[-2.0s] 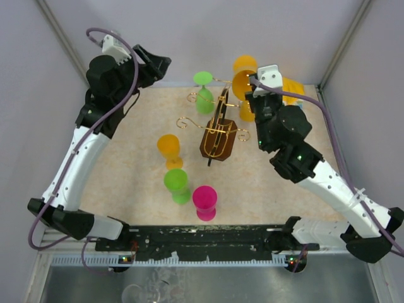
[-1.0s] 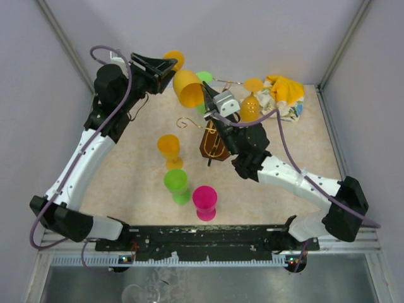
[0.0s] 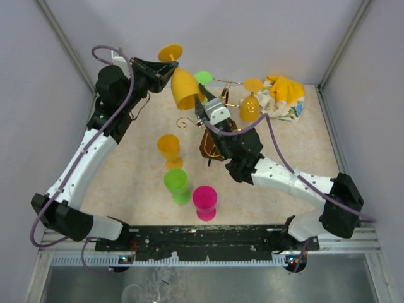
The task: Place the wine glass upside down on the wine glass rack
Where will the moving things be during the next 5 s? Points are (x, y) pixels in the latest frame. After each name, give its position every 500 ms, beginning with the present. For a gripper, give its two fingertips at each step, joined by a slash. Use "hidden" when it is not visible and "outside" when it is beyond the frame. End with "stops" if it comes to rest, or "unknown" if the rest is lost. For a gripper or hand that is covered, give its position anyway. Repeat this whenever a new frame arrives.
orange plastic wine glass: (182, 82) (178, 81) (156, 97) (162, 107) (169, 110) (178, 115) (188, 117) (194, 114) (196, 112) (192, 112) (190, 113)
robot's left gripper: (177, 64)/(177, 64) (170, 58)/(170, 58) (148, 78)/(148, 78) (162, 93)/(162, 94) (171, 99)/(171, 99) (179, 105)/(179, 105) (191, 107)/(191, 108) (196, 104)/(196, 104) (197, 102)/(197, 102) (193, 99)/(193, 99) (189, 102)/(190, 102)
robot's right gripper: (193, 87)/(198, 84) (202, 99)/(222, 90) (232, 102)/(264, 94) (245, 111)/(277, 105) (247, 114)/(279, 109) (247, 117)/(279, 111) (250, 118)/(282, 113) stops

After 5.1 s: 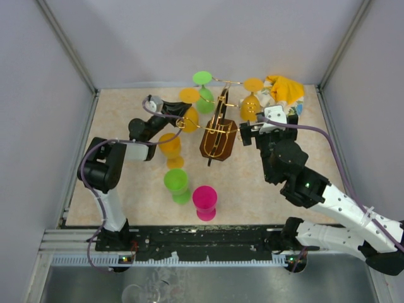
orange plastic wine glass: (189, 113) (195, 118) (195, 119) (194, 119) (193, 119) (193, 120) (194, 122) (193, 123) (191, 125) stops
green plastic wine glass: (204, 95) (203, 96) (203, 96) (203, 97) (201, 97) (200, 98) (199, 99) (198, 100) (193, 102) stops
orange plastic wine glass: (251, 102) (250, 102) (250, 103) (250, 105) (249, 105) (249, 105) (249, 105) (247, 104) (242, 102) stops
robot's left gripper: (190, 102)/(190, 102) (194, 105)/(195, 107) (191, 103)/(198, 112) (181, 105)/(191, 115) (180, 99)/(193, 112) (184, 96)/(196, 111) (188, 95)/(200, 110) (193, 95)/(205, 111) (191, 100)/(203, 116) (190, 100)/(203, 116) (187, 99)/(201, 113)
robot's right gripper: (250, 120)/(281, 115) (249, 122)/(280, 117) (249, 123)/(280, 117) (248, 124)/(279, 118) (248, 124)/(279, 119) (248, 124)/(279, 119) (250, 125)/(280, 120) (250, 127)/(280, 121) (250, 128)/(280, 122) (249, 128)/(279, 122) (233, 129)/(262, 119)

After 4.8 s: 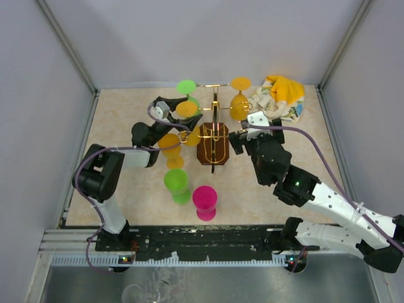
robot's left gripper: (188, 99)/(202, 114) (184, 101)/(199, 114) (180, 101)/(196, 114) (181, 103)/(197, 114) (182, 103)/(198, 114) (185, 104)/(202, 115) (183, 106)/(200, 117) (181, 108)/(198, 120) (177, 109)/(195, 121) (166, 112)/(184, 122) (154, 111)/(173, 120)
robot's right gripper: (239, 130)/(268, 121) (230, 131)/(258, 119) (226, 132)/(253, 120) (208, 134)/(232, 118) (193, 142)/(214, 123) (187, 143)/(207, 123) (185, 141)/(206, 122) (184, 142)/(204, 123) (185, 141)/(206, 123) (186, 141)/(207, 122) (189, 139)/(211, 122)

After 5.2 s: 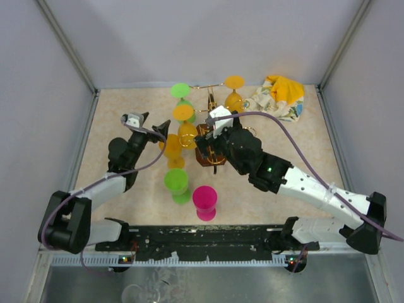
orange plastic wine glass: (172, 150) (172, 150) (172, 150) (172, 150) (166, 148) (148, 112) (138, 82) (154, 90) (149, 96) (150, 98) (152, 98)
robot's left gripper: (149, 113)/(168, 119) (143, 113)/(163, 116) (145, 129)/(165, 130) (153, 141)/(164, 141) (155, 141)/(155, 141) (129, 109)/(129, 109) (122, 71)/(122, 71) (138, 89)/(138, 89) (128, 102)/(128, 102) (129, 103)/(129, 103) (132, 103)/(132, 103)
robot's right gripper: (196, 137)/(220, 121) (219, 122)/(247, 113) (233, 126)/(261, 119) (236, 128)/(264, 122) (234, 129)/(262, 123) (221, 127)/(250, 119) (197, 117)/(222, 108) (182, 104)/(200, 97) (172, 95)/(183, 94) (161, 91)/(168, 91) (157, 83)/(162, 82)

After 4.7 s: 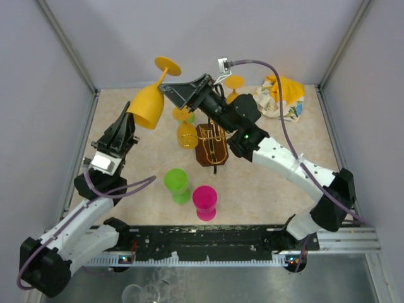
orange plastic wine glass: (151, 98) (152, 99) (154, 96) (167, 89) (182, 81) (251, 75) (287, 94) (287, 113) (278, 119) (264, 127) (255, 127)
robot's left gripper: (131, 103)/(131, 103) (133, 104)/(133, 104) (132, 104)/(132, 104) (139, 104)/(147, 108) (140, 107)/(166, 126) (151, 60)/(177, 76) (145, 70)/(165, 79) (139, 80)/(159, 87) (140, 84)/(159, 91) (138, 85)/(157, 91) (136, 86)/(157, 92)
robot's right gripper: (159, 86)/(166, 85) (154, 83)/(159, 82) (157, 75)/(158, 75) (160, 71)/(161, 70) (187, 58)/(188, 58) (260, 45)/(262, 45) (293, 74)/(295, 74) (290, 96)/(291, 96) (277, 101)/(279, 100) (262, 117)/(263, 116) (255, 115)/(256, 114)

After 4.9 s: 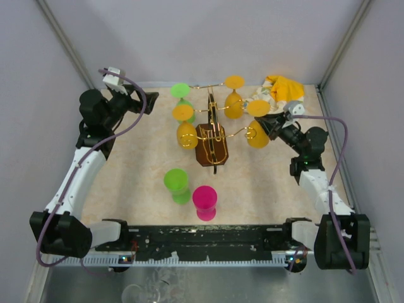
orange plastic wine glass: (258, 127) (249, 128) (243, 125) (240, 123) (242, 121) (245, 121) (245, 124) (241, 125) stops
robot's left gripper: (137, 86)/(157, 92) (135, 87)/(156, 93) (134, 86)/(155, 93) (134, 87)/(155, 93) (134, 87)/(155, 93) (134, 87)/(155, 93) (134, 89)/(155, 95) (133, 91)/(154, 96) (132, 100)/(152, 105) (137, 114)/(156, 121) (159, 144)/(174, 155)
robot's right gripper: (257, 115)/(258, 114) (247, 117)/(247, 116) (242, 113)/(243, 112) (237, 112)/(238, 111) (240, 108)/(241, 108) (245, 107)/(246, 107) (242, 114)/(243, 113) (239, 120)/(246, 113) (246, 124)/(260, 115) (261, 127)/(279, 123) (271, 129)/(290, 129)

